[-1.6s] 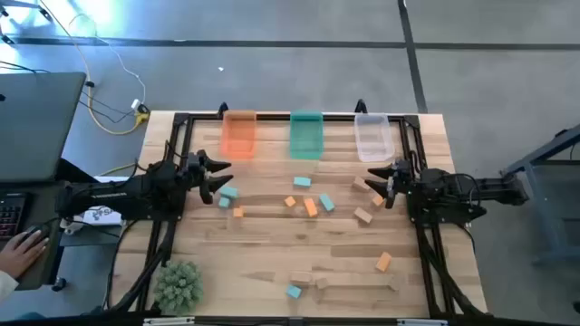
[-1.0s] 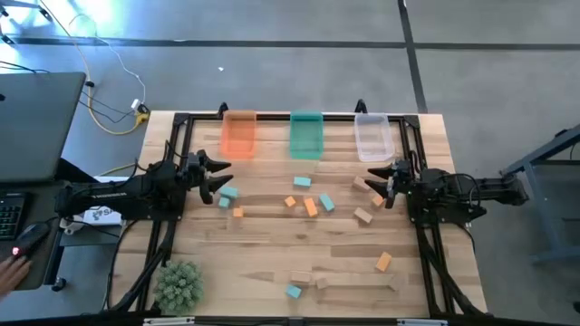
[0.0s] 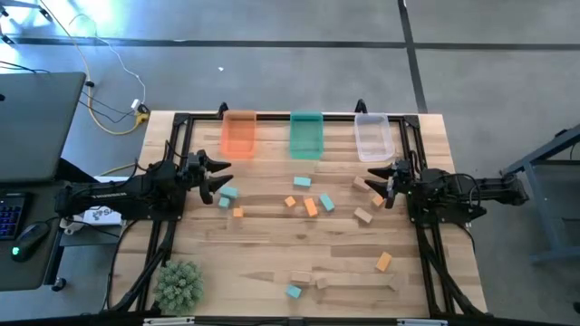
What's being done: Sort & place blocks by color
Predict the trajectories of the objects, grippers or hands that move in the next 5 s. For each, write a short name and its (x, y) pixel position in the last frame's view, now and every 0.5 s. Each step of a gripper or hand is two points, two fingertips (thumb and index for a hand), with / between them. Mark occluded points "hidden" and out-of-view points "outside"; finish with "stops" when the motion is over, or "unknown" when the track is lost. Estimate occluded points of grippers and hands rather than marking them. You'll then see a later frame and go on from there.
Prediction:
robot's left gripper: (232, 166)/(234, 176) (232, 166)/(234, 176) (232, 166)/(234, 176) (232, 166)/(234, 176) (230, 160)/(232, 169) (227, 153)/(227, 160) (220, 144)/(221, 153) (228, 141)/(233, 152) (239, 161)/(242, 174) (236, 175)/(238, 187) (234, 182)/(235, 194)

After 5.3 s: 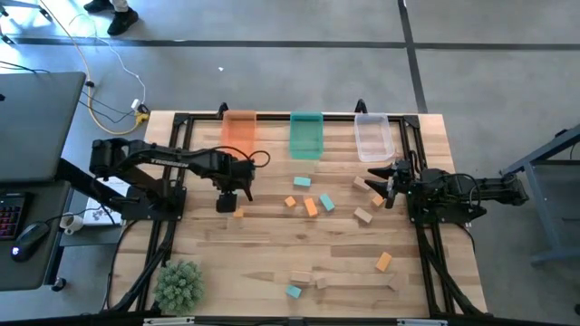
teal rectangular block: hidden hidden hidden hidden hidden (242, 131) (244, 135) (246, 138) (247, 140) stops
robot's left gripper: (233, 186)/(233, 198) (231, 187)/(231, 199) (231, 192)/(231, 197) (249, 177)/(250, 183) (250, 140)/(254, 144) (242, 124)/(247, 126) (243, 134)/(248, 136) (243, 136)/(249, 138) (243, 136)/(252, 139) (251, 117)/(260, 120) (253, 118)/(261, 123)
robot's right gripper: (364, 181)/(367, 171) (364, 181)/(367, 171) (364, 181)/(367, 171) (364, 181)/(367, 171) (364, 181)/(367, 171) (365, 178)/(367, 171) (366, 173)/(369, 168) (365, 174)/(368, 169) (366, 173)/(368, 167) (375, 159)/(379, 150) (367, 174)/(375, 165)

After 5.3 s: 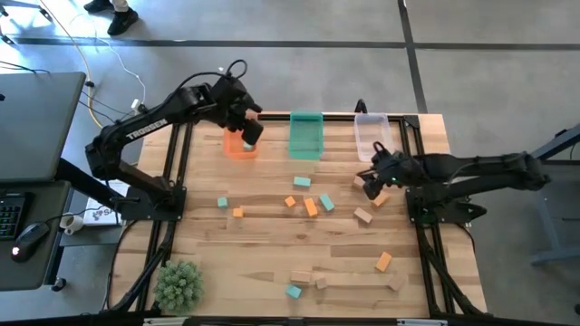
robot's left gripper: (253, 126)/(261, 132) (256, 133)/(263, 140) (257, 137)/(264, 144) (257, 136)/(264, 143) (257, 137)/(264, 144) (261, 147)/(267, 155) (269, 154)/(274, 164) (276, 163)/(281, 174) (280, 177)/(286, 188) (279, 184)/(285, 193) (289, 192)/(295, 200)
robot's right gripper: (362, 177)/(370, 169) (362, 184)/(370, 175) (361, 188)/(369, 179) (358, 191)/(365, 183) (361, 190)/(365, 186) (356, 166)/(360, 163) (364, 124)/(369, 122) (370, 126)/(375, 125) (368, 138)/(373, 137) (369, 143)/(375, 142) (367, 145)/(373, 143)

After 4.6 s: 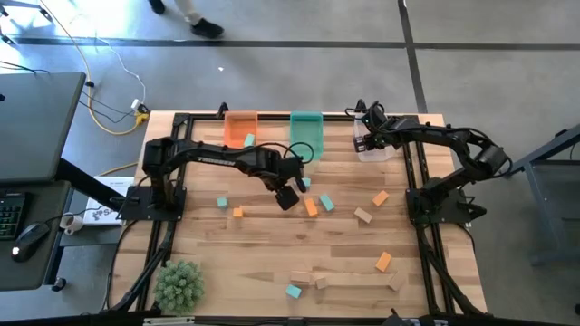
robot's left gripper: (280, 185)/(286, 195) (289, 193)/(295, 202) (287, 195)/(293, 204) (287, 198)/(293, 206) (287, 198)/(290, 203) (289, 191)/(291, 196) (293, 153)/(296, 157) (301, 131)/(304, 135) (298, 136)/(301, 140) stops
robot's right gripper: (369, 143)/(375, 142) (367, 145)/(373, 143) (365, 146)/(374, 143) (364, 146)/(374, 144) (364, 139)/(374, 137) (358, 137)/(366, 134) (342, 140)/(347, 134) (338, 136)/(344, 130) (329, 147)/(335, 142) (318, 175)/(324, 170) (319, 200)/(326, 195)

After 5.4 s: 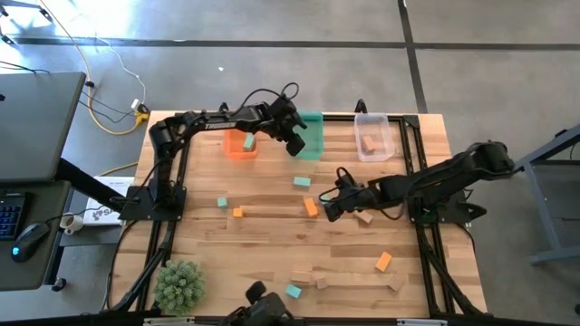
teal rectangular block: (326, 202) hidden hidden hidden hidden hidden hidden (306, 155) (304, 150) (301, 146) (299, 143)
robot's left gripper: (295, 136)/(301, 143) (282, 122)/(286, 130) (272, 113)/(277, 122) (270, 114)/(275, 123) (269, 116)/(274, 124) (270, 117)/(275, 126) (285, 131)/(286, 139) (293, 146)/(289, 157) (300, 142)/(297, 152) (307, 145)/(302, 156) (306, 147)/(304, 152)
robot's right gripper: (324, 205)/(332, 200) (319, 195)/(327, 188) (322, 205)/(331, 199) (324, 207)/(333, 201) (327, 208)/(332, 205) (326, 201)/(330, 198) (319, 176)/(323, 173) (305, 160)/(308, 157) (299, 157)/(302, 153) stops

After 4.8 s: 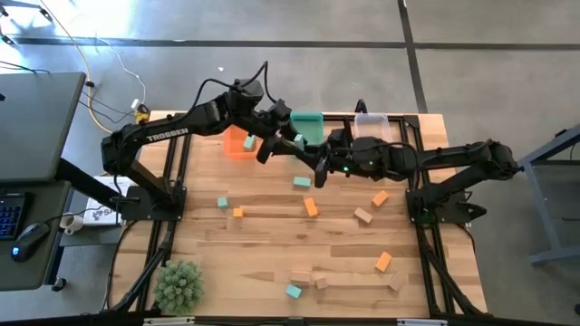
teal rectangular block: (299, 143) (298, 144) (286, 133) hidden hidden hidden hidden (251, 127) stops
human hand: outside outside outside outside outside (201, 306)/(217, 303) (203, 308)/(219, 306) (207, 310)/(223, 308) (208, 309)/(224, 306) (210, 313)/(227, 310) outside
robot's left gripper: (307, 145)/(304, 154) (306, 147)/(305, 152) (295, 140)/(295, 146) (268, 114)/(271, 118) (255, 110)/(259, 114) (247, 110)/(251, 113) (247, 115)/(251, 118) (247, 116)/(253, 120) (250, 112)/(256, 117) (260, 96)/(265, 101) (275, 103)/(280, 109)
robot's right gripper: (297, 152)/(300, 149) (296, 154)/(300, 148) (296, 159)/(304, 149) (297, 158)/(304, 147) (298, 155)/(306, 145) (298, 156)/(306, 146) (303, 176)/(311, 166) (325, 190)/(337, 183) (350, 192)/(365, 189) (375, 195)/(387, 184) (382, 197)/(381, 181)

